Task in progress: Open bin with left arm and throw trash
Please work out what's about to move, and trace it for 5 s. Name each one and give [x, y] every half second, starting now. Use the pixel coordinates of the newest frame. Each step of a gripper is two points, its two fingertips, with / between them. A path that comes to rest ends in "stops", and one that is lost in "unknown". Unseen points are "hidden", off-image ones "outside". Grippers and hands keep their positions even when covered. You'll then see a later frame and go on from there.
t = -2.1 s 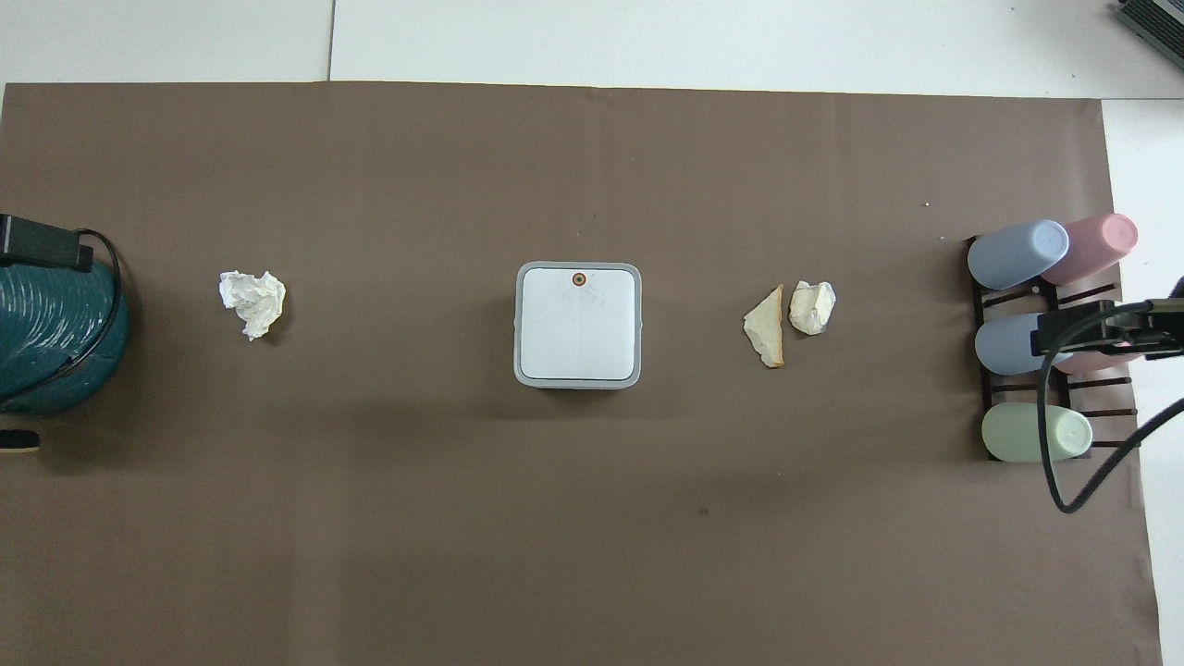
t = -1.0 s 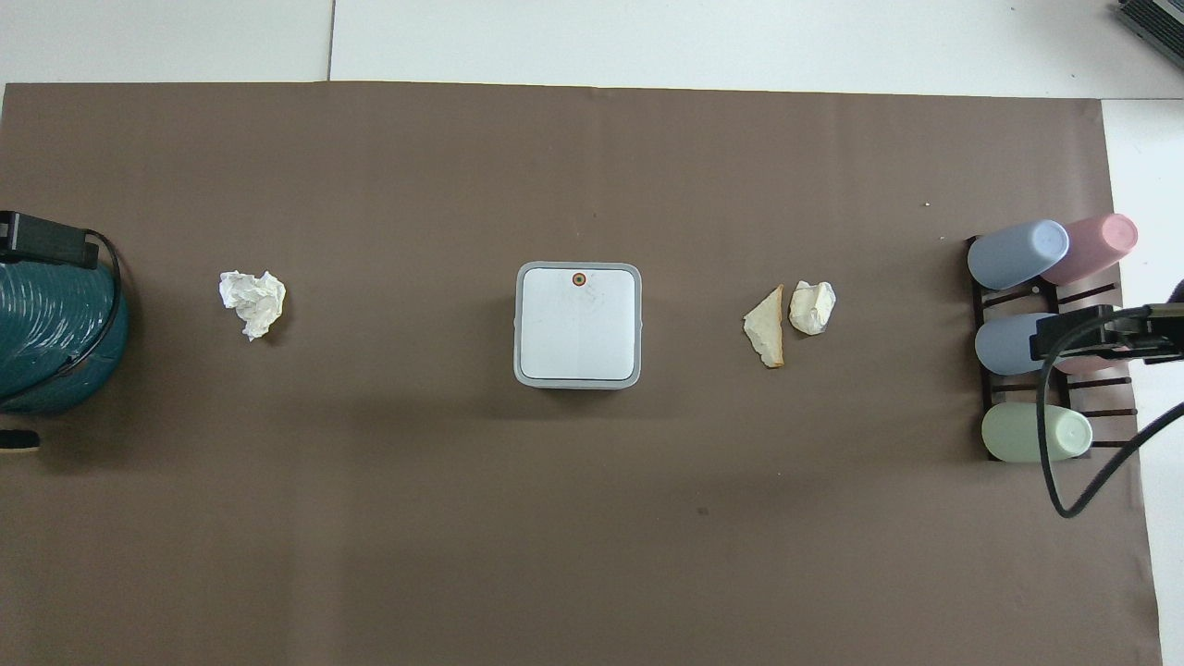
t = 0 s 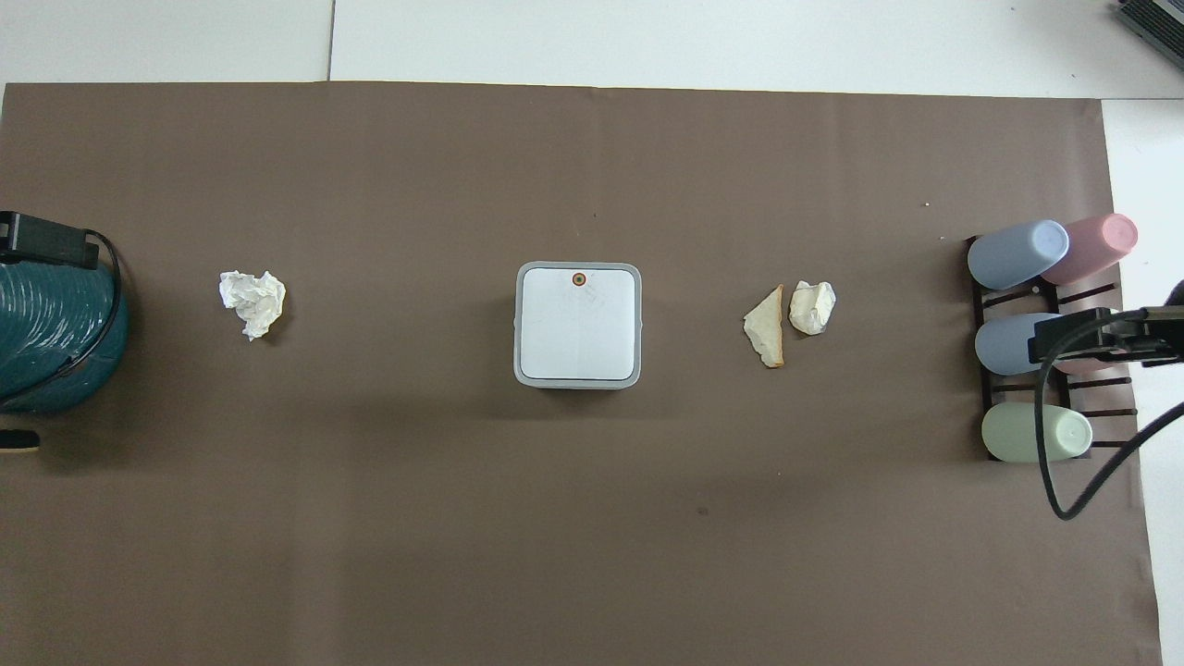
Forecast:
robot's right gripper: [1144, 354]/[1038, 351] [1143, 355]/[1037, 351] [1136, 364]/[1032, 361] [1075, 344]/[982, 342] [989, 313]/[907, 315] [918, 287]/[849, 288] [867, 294]/[803, 293] [861, 304]/[799, 303] [859, 305]/[797, 304] [858, 302]/[796, 301] [846, 302]/[803, 301]

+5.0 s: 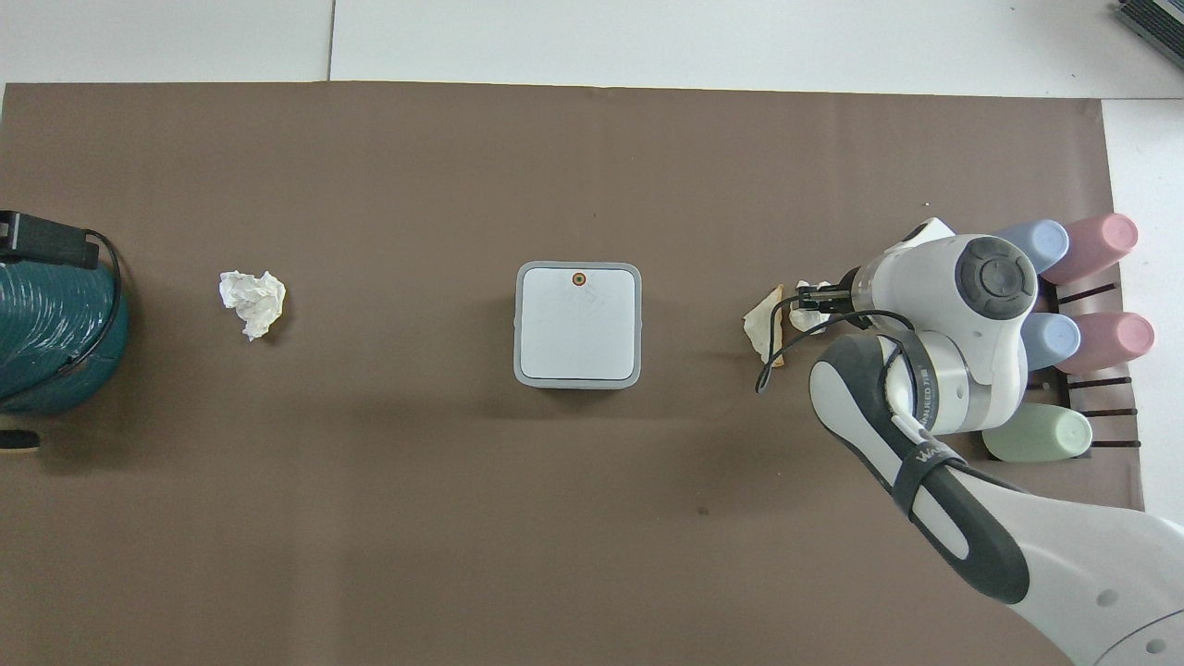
small cream paper wad: [812, 307] [817, 307] [818, 306] [827, 303] [873, 302] [940, 321] [954, 322] [953, 322] [953, 322] [952, 322] [880, 313]
robot's left gripper: [81, 255]/outside [81, 255]/outside [81, 255]/outside [81, 255]/outside [114, 278]/[10, 269] [283, 270]/[191, 250] [456, 245]/[450, 243] [569, 264]/[568, 263] [568, 290]/[568, 290] [562, 297]/[561, 296] [464, 304]/[463, 304]
robot's right gripper: [846, 302]/[803, 301] [834, 302]/[812, 302] [824, 302]/[822, 302] [826, 295]/[824, 295] [873, 290]/[870, 290] [959, 313]/[956, 312] [963, 311]/[960, 311] [963, 311]/[960, 311] [963, 311]/[960, 311] [962, 311]/[959, 311] [934, 303]/[931, 302]

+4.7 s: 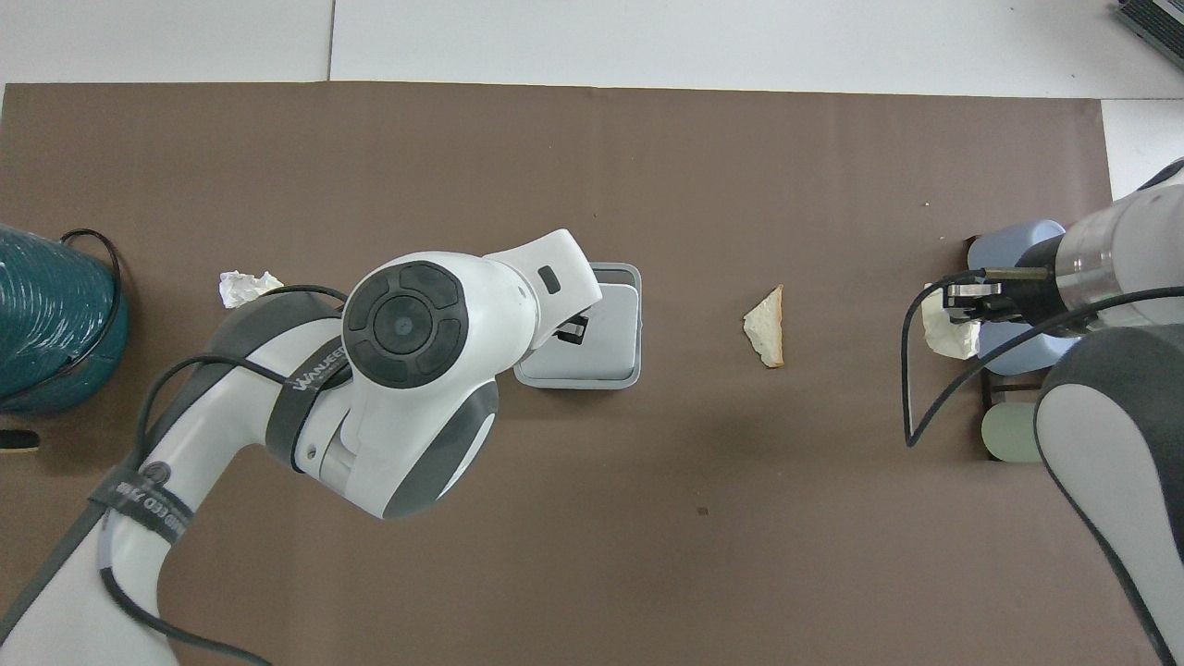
white crumpled paper: [252, 302] hidden [252, 302] [252, 302] [252, 302] [240, 290] [242, 230] [384, 240] [507, 280] [553, 295] [563, 322]
small cream paper wad: [951, 322] [839, 307] [665, 307] [598, 323] [561, 336] [547, 340] [546, 340] [546, 340] [546, 340] [546, 340] hidden
triangular bread piece: [766, 327] [766, 327] hidden hidden hidden [766, 327] [766, 327] [766, 327] [766, 326] [766, 317] [772, 302]
white bin lid: [577, 331] [577, 357] stops
robot's left gripper: [538, 308]/[537, 307] [417, 284]/[416, 284] [284, 222]/[261, 220] [261, 251]/[187, 243] [273, 300]/[206, 295] [267, 314]/[235, 312] [258, 251]/[253, 251] [399, 242]/[393, 242] [526, 290]/[521, 290] [578, 315]/[569, 316] [605, 310]/[540, 316]
robot's right gripper: [961, 312]/[958, 311] [860, 294]/[857, 294] [662, 293]/[660, 292] [593, 315]/[591, 313] [600, 326]/[567, 308] [678, 287]/[611, 250] [800, 280]/[727, 277] [813, 318]/[754, 337] [810, 340]/[759, 361] [786, 345]/[775, 350] [785, 340]/[779, 342]

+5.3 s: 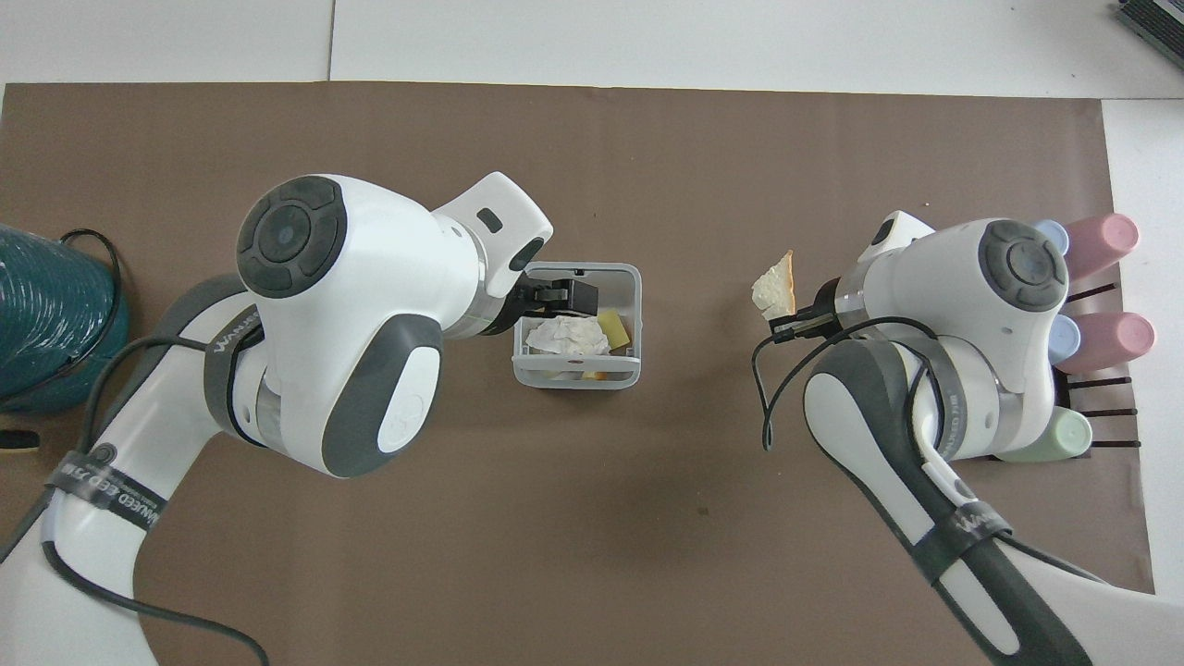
triangular bread piece: [775, 294] [737, 279] [655, 268] [601, 290] [598, 297] [591, 302] [582, 306] [567, 313] stops
robot's left gripper: [579, 304]/[503, 305] [438, 272]/[359, 273] [278, 280]/[190, 283] [185, 267]/[81, 272] [128, 296]/[20, 302] [120, 316]/[12, 323] [116, 308]/[6, 315] [98, 281]/outside [99, 283]/outside [57, 290]/outside [76, 307]/outside
robot's right gripper: [790, 327]/[785, 328] [761, 319]/[755, 322] [672, 310]/[665, 312] [604, 335]/[597, 335] [600, 339]/[593, 338] [589, 347]/[582, 346] [586, 349]/[580, 349] [610, 353]/[554, 348] [646, 326]/[573, 327] [732, 270]/[652, 274] [927, 239]/[837, 233]

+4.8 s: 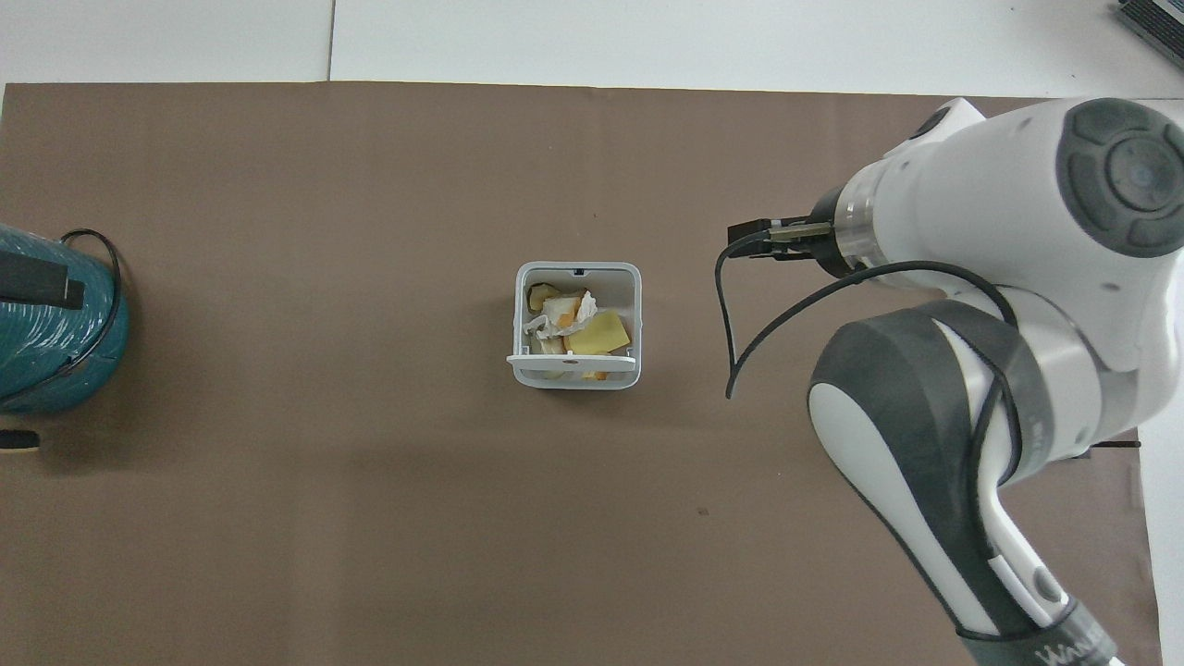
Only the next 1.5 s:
robot's left gripper: [67, 293]/outside [86, 316]/outside stops
robot's right gripper: [829, 244]/[743, 246] [1056, 267]/[959, 252] [1165, 298]/[1063, 286] [1161, 300]/[1059, 288]

